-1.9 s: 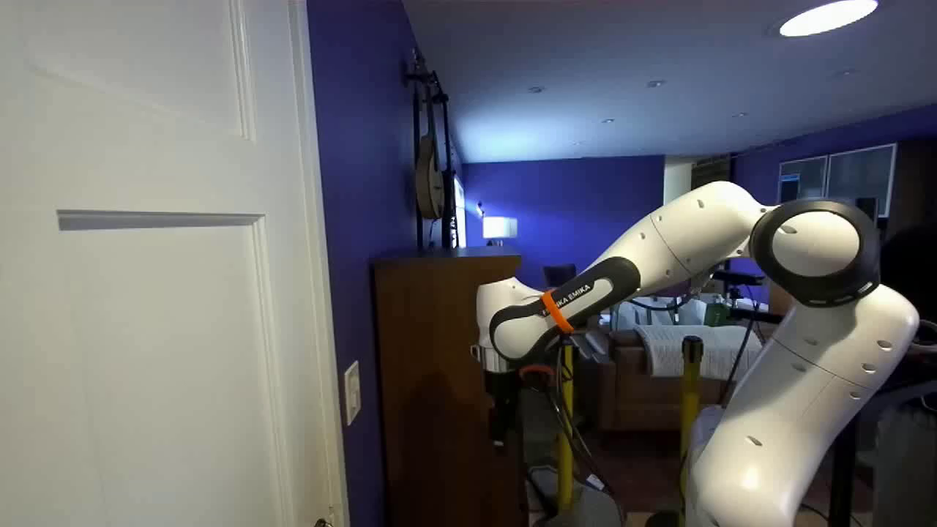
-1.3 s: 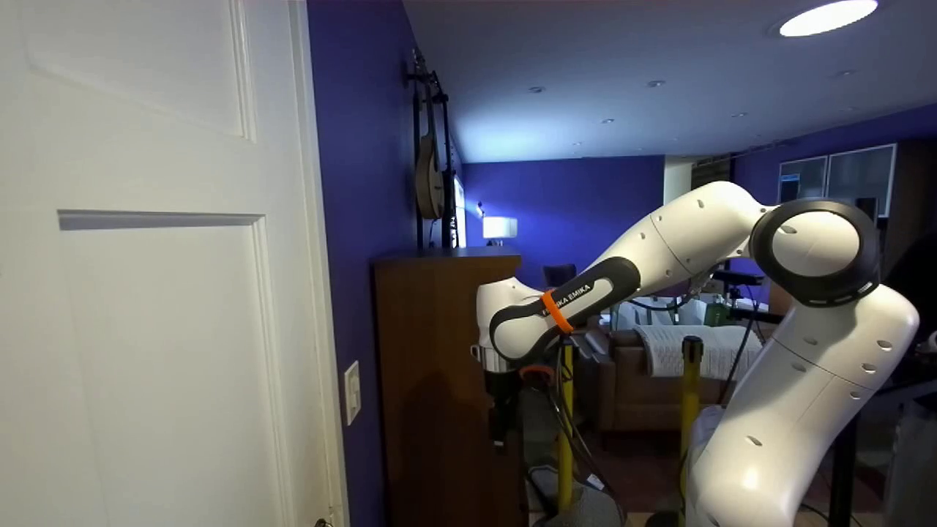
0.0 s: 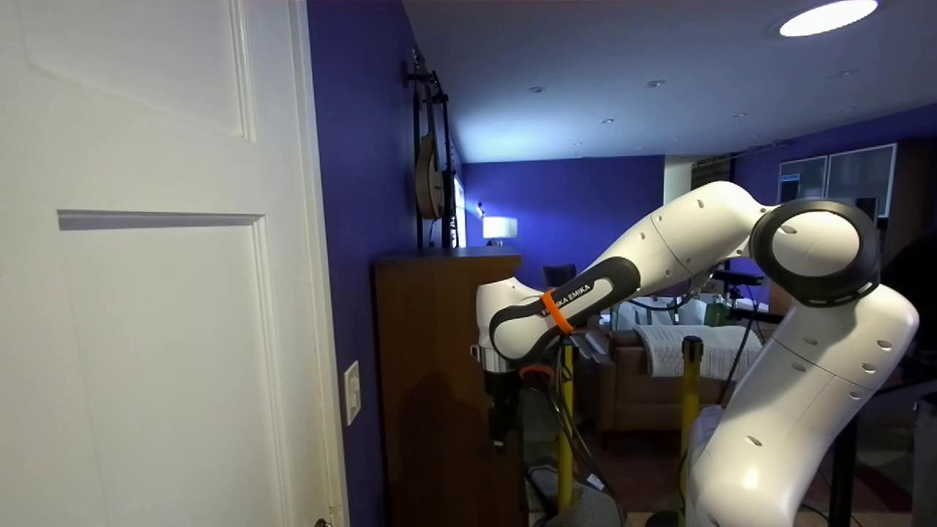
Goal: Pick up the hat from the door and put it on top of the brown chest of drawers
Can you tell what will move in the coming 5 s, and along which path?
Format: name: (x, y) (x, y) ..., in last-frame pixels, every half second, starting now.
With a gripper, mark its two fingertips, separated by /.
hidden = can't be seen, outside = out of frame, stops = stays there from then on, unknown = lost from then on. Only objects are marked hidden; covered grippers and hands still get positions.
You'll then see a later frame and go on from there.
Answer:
gripper: (512, 429)/(502, 452) (474, 425)/(467, 452) (453, 426)/(446, 454) (454, 426)/(447, 455) (448, 441)/(440, 474) (433, 475)/(419, 516) (434, 475)/(419, 515) (433, 484)/(416, 526) (422, 516)/outside outside outside

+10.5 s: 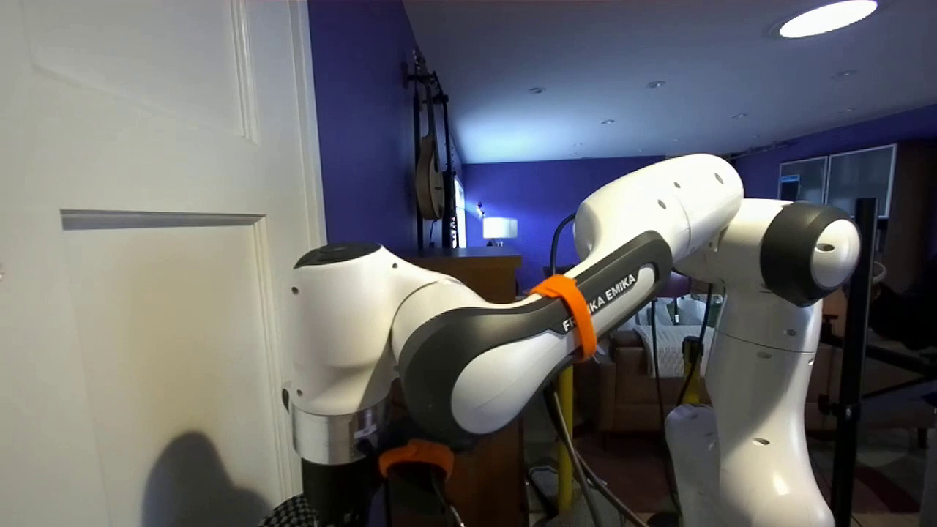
black and white checkered hat: (310, 526) (334, 515) (357, 505) (381, 481) (410, 418) (424, 403) (430, 385) (430, 315) (428, 291) (425, 267) (432, 244)
gripper: outside outside outside (407, 463)/(406, 465) (434, 386)/(433, 387) (450, 375)/(449, 376) (453, 367)/(452, 368) (459, 304)/(457, 304) (453, 281)/(452, 281) (450, 264)/(448, 264) (449, 242)/(448, 241)

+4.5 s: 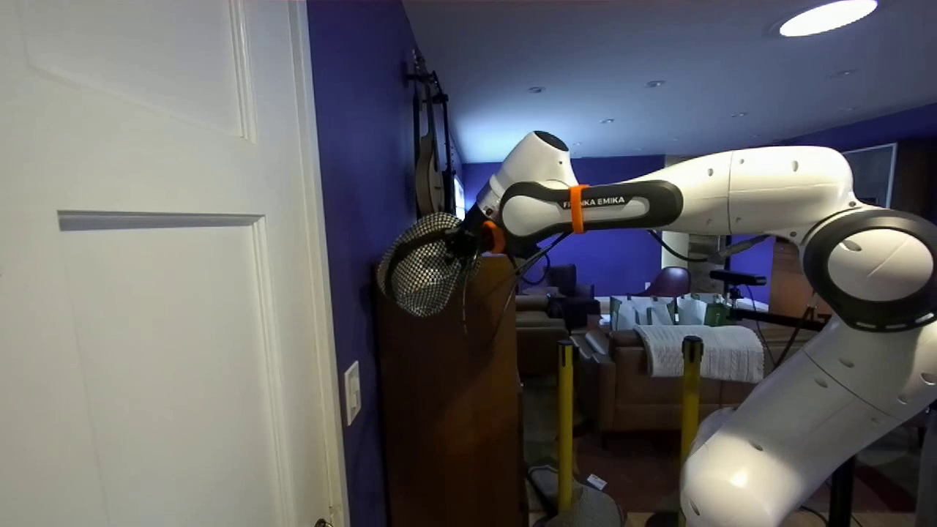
black and white checkered hat: (425, 265) (433, 243) (436, 234) (439, 234) (446, 237) (455, 234) stops
gripper: (449, 263)/(448, 262) (450, 241)/(449, 240) (453, 229)/(452, 228) (454, 230)/(453, 229) (464, 230)/(463, 229) (469, 224)/(469, 223) (472, 230)/(472, 228) (467, 224)/(463, 208) (463, 219)/(450, 190) (463, 217)/(439, 193) (464, 217)/(431, 200)

